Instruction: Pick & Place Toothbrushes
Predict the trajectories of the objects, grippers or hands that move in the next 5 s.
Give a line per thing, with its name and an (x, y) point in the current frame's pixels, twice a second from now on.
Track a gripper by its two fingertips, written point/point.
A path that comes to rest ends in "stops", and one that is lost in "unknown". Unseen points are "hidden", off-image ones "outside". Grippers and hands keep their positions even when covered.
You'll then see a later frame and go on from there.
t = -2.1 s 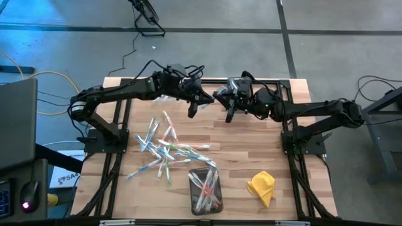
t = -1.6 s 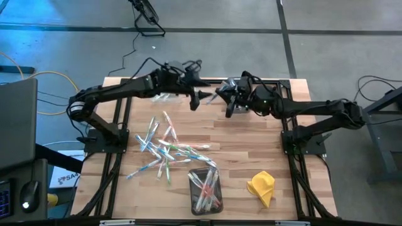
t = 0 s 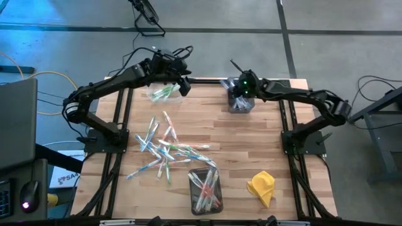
robot's left gripper: (191, 73)/(195, 80) (186, 81)/(190, 86) (174, 94)/(179, 99) (166, 108)/(171, 112) (148, 122)/(154, 127) (146, 130)/(153, 134) (151, 130)/(157, 133) (152, 129)/(156, 131) (152, 129)/(156, 131) (148, 135)/(152, 138) (152, 135)/(156, 137)

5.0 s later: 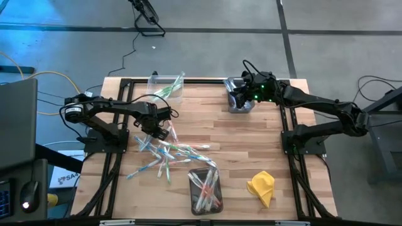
blue wrapped toothbrush: (148, 138) (148, 138) (156, 129) (176, 107) (193, 85) (201, 85) (206, 84) (206, 83) (207, 82) (207, 82) (205, 76)
robot's left gripper: (152, 135)/(156, 137) (153, 135)/(154, 136) (161, 128)/(162, 129) (181, 104)/(182, 105) (197, 86)/(197, 87) (206, 86)/(206, 86) (212, 83)/(212, 83) (212, 81)/(212, 82) (211, 80)/(212, 81) (212, 81)/(212, 82) (211, 75)/(211, 76)
robot's right gripper: (230, 93)/(233, 90) (230, 93)/(233, 90) (230, 93)/(233, 90) (230, 93)/(233, 90) (230, 93)/(233, 90) (231, 86)/(235, 84) (230, 82)/(234, 80) (221, 82)/(225, 79) (214, 88)/(217, 85) (208, 93)/(211, 90) (215, 85)/(217, 82)

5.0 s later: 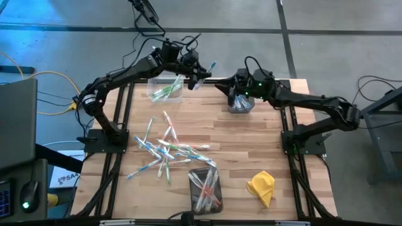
blue wrapped toothbrush: (205, 76) (209, 82) (210, 86) (212, 87) (212, 87) (220, 89) (228, 90) (234, 92) stops
robot's left gripper: (211, 75)/(211, 76) (214, 82)/(213, 83) (216, 84)/(216, 85) (219, 87)/(219, 87) (219, 87)/(219, 87) (219, 83)/(219, 87) (218, 77)/(218, 85) stops
robot's right gripper: (215, 85)/(217, 82) (216, 80)/(217, 76) (214, 85)/(216, 78) (214, 83)/(215, 80) (215, 81)/(215, 80) (215, 81)/(215, 81) (224, 76)/(224, 75) (239, 80)/(240, 79) (246, 80)/(246, 80) (244, 84)/(247, 84) (245, 84)/(253, 84)

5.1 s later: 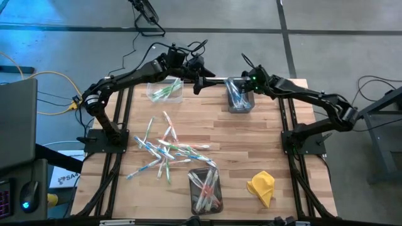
robot's left gripper: (215, 76)/(216, 83) (216, 75)/(217, 82) (207, 71)/(209, 78) (175, 89)/(179, 94) (152, 107)/(159, 112) (145, 126)/(149, 127) (147, 125)/(151, 126) (159, 120)/(163, 121) (148, 116)/(152, 118) (147, 122)/(151, 124) (149, 124)/(152, 125)
robot's right gripper: (245, 84)/(253, 84) (241, 82)/(248, 82) (237, 83)/(243, 82) (233, 91)/(236, 86) (233, 89)/(237, 84) stops

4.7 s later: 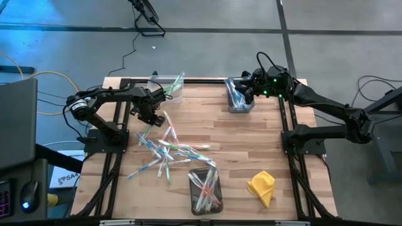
green wrapped toothbrush: (148, 130) (148, 129) (160, 118) (172, 106) (182, 100) (188, 101) (177, 90) (167, 86) stops
blue wrapped toothbrush: (149, 146) (150, 146) (157, 148) (161, 149) stops
robot's left gripper: (149, 124)/(152, 126) (152, 124)/(153, 124) (163, 112)/(163, 113) (177, 99)/(177, 99) (185, 94)/(185, 95) (193, 96)/(193, 96) (184, 79)/(184, 80) (170, 72)/(170, 73) (170, 73)/(170, 74) (166, 77)/(167, 79) (165, 74)/(169, 80)

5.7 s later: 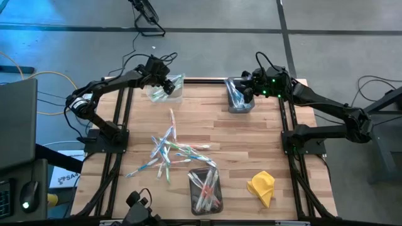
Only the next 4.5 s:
robot's left gripper: (167, 79)/(172, 83) (170, 82)/(175, 85) (170, 81)/(176, 84) (171, 78)/(176, 82) (172, 86)/(176, 92) (176, 98)/(177, 105) (178, 107)/(179, 115) stops

